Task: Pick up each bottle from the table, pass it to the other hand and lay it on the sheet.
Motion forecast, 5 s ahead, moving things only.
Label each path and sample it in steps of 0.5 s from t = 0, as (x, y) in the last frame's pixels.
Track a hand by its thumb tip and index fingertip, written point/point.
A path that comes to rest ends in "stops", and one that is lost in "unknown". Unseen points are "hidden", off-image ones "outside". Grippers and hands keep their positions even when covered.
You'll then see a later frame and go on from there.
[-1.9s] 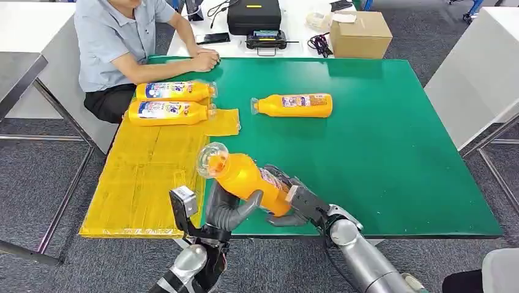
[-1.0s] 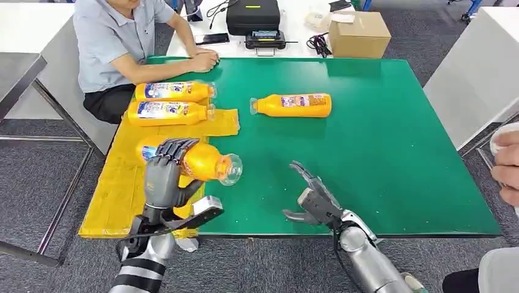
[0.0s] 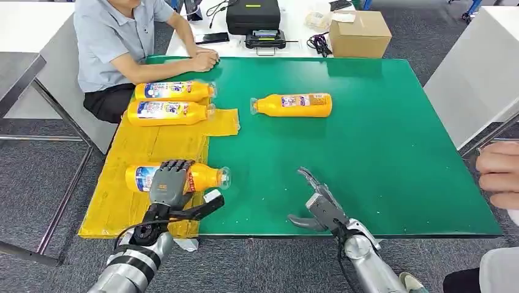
orange detergent bottle: (176, 177) (184, 180) (185, 173) (184, 173) (184, 174) (184, 174) (184, 174) (184, 174) (177, 157) (165, 129) (165, 128)
orange detergent bottle: (294, 105) (294, 105) (294, 105) (294, 105) (294, 105) (298, 105) (309, 167) (314, 188) stops
left robot hand: (193, 191)/(192, 161) (203, 194)/(206, 157) (206, 188)/(209, 156) (217, 193)/(226, 159) (230, 196)/(241, 158) (249, 207)/(241, 159) (264, 221)/(245, 168) (268, 225)/(249, 170) (274, 231)/(258, 173) (279, 237)/(267, 176) (281, 236)/(268, 176)
right robot hand: (289, 217)/(298, 169) (286, 219)/(295, 171) (287, 214)/(296, 168) (291, 220)/(302, 174) (295, 226)/(306, 180) (301, 216)/(324, 171) (311, 208)/(346, 167) (327, 211)/(349, 170) (336, 212)/(348, 170) (333, 209)/(346, 167) (331, 209)/(344, 168)
human hand on the left: (211, 56)/(219, 60) (212, 57)/(220, 61) (212, 58)/(220, 63) (211, 57)/(220, 61) (230, 63)/(239, 61) (258, 95)/(266, 94) (263, 159)/(272, 166) (225, 171)/(231, 183) (191, 148)/(193, 165) (189, 95)/(192, 105) (202, 61)/(209, 59)
second person's hand: (498, 145)/(478, 156) (484, 165)/(464, 178) outside outside outside outside outside outside outside outside outside

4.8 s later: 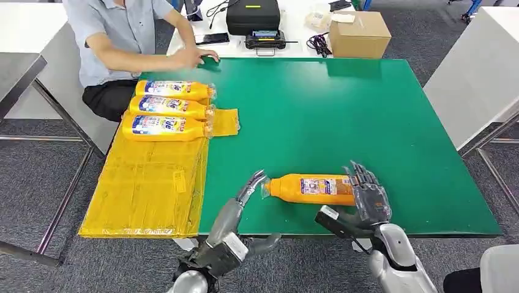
orange detergent bottle: (315, 189) (315, 189) (315, 189) (315, 188) (316, 185) (317, 184) (320, 182) (311, 177) (299, 165) (291, 158) (270, 164)
left robot hand: (280, 236)/(267, 176) (282, 237)/(271, 177) (284, 238)/(275, 179) (286, 240)/(278, 180) (284, 240)/(278, 182) (284, 242)/(279, 183) (287, 245)/(281, 184) (276, 233)/(262, 177) (245, 198)/(212, 164) (256, 204)/(233, 168) (261, 203)/(240, 161)
right robot hand: (332, 210)/(345, 168) (329, 208)/(342, 168) (326, 207)/(338, 168) (323, 205)/(334, 166) (321, 202)/(332, 161) (325, 201)/(333, 168) (330, 200)/(337, 169) (323, 200)/(330, 169) (305, 198)/(317, 164) (293, 193)/(308, 159) (279, 199)/(290, 163)
human hand on the left: (200, 62)/(208, 58) (203, 60)/(211, 60) (207, 59)/(215, 61) stops

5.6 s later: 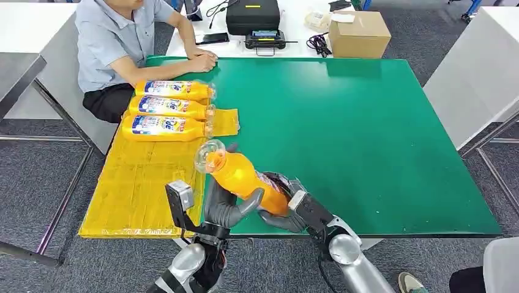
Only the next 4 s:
orange detergent bottle: (245, 180) (244, 179) (227, 181) (205, 185) (184, 188) (181, 181) (182, 171) (183, 174) (183, 176)
left robot hand: (262, 190)/(236, 146) (261, 189)/(232, 155) (245, 192)/(223, 160) (225, 197)/(214, 165) (204, 201)/(204, 170) (201, 195)/(204, 160) (202, 187)/(205, 157) (206, 192)/(211, 160) (211, 200)/(217, 165)
right robot hand: (260, 213)/(264, 172) (260, 217)/(266, 166) (275, 221)/(283, 171) (293, 226)/(304, 179) (311, 231)/(326, 187) (312, 230)/(327, 188) (311, 228)/(328, 188) (314, 230)/(331, 190) (318, 231)/(336, 193)
second person's hand: outside outside outside outside (510, 136)/(494, 151) (493, 152)/(479, 167) (487, 160)/(473, 176) outside outside

